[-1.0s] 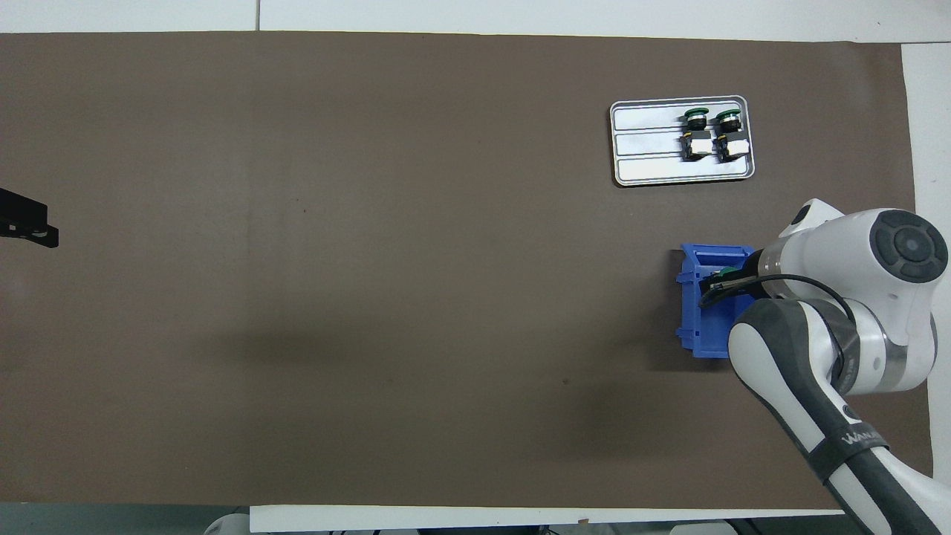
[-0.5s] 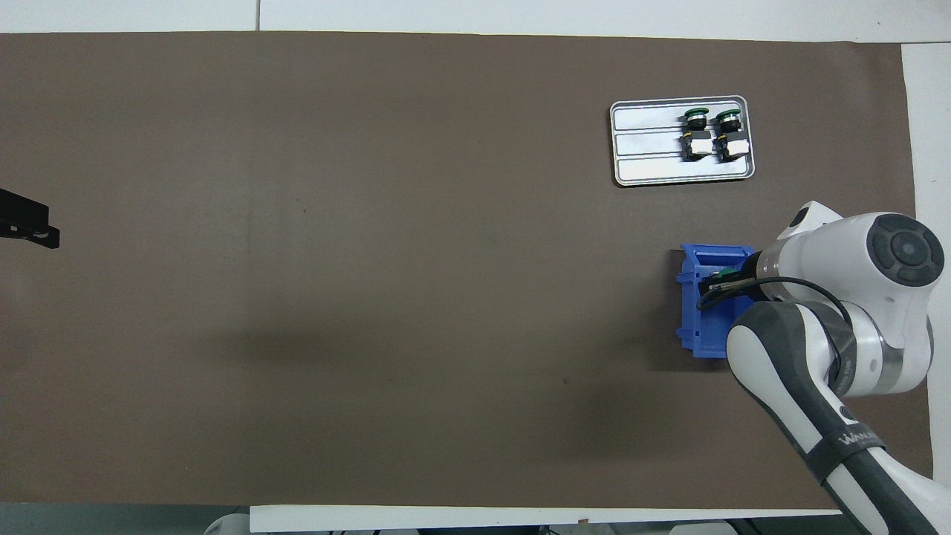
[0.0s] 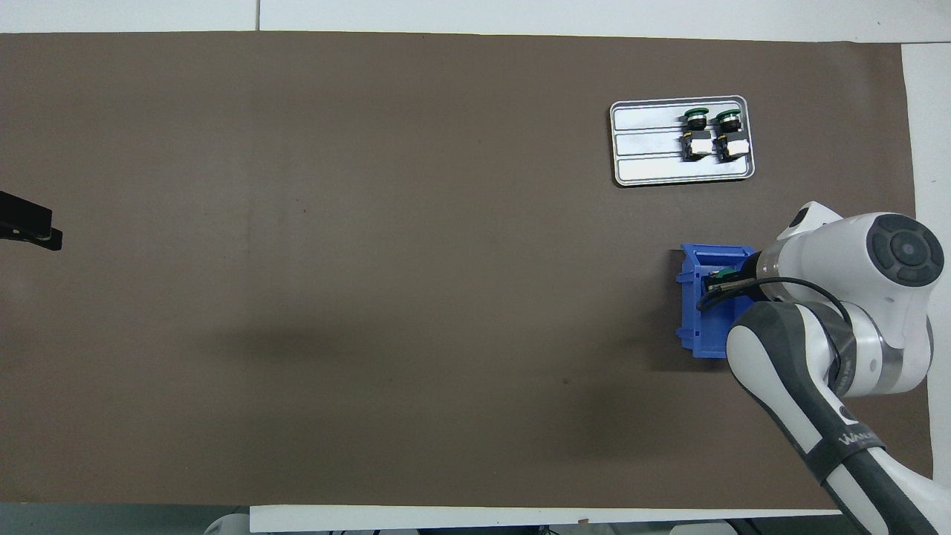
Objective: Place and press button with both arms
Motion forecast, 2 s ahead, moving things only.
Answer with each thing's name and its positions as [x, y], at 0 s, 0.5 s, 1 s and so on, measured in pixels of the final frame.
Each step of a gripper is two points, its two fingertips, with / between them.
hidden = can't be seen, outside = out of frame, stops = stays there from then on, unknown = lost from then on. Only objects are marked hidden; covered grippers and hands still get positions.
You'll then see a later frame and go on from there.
robot's right gripper: [732, 285]/[708, 290] [740, 280]/[712, 285] [787, 257]/[748, 264] [905, 234]/[827, 244] [919, 215]/[838, 225]

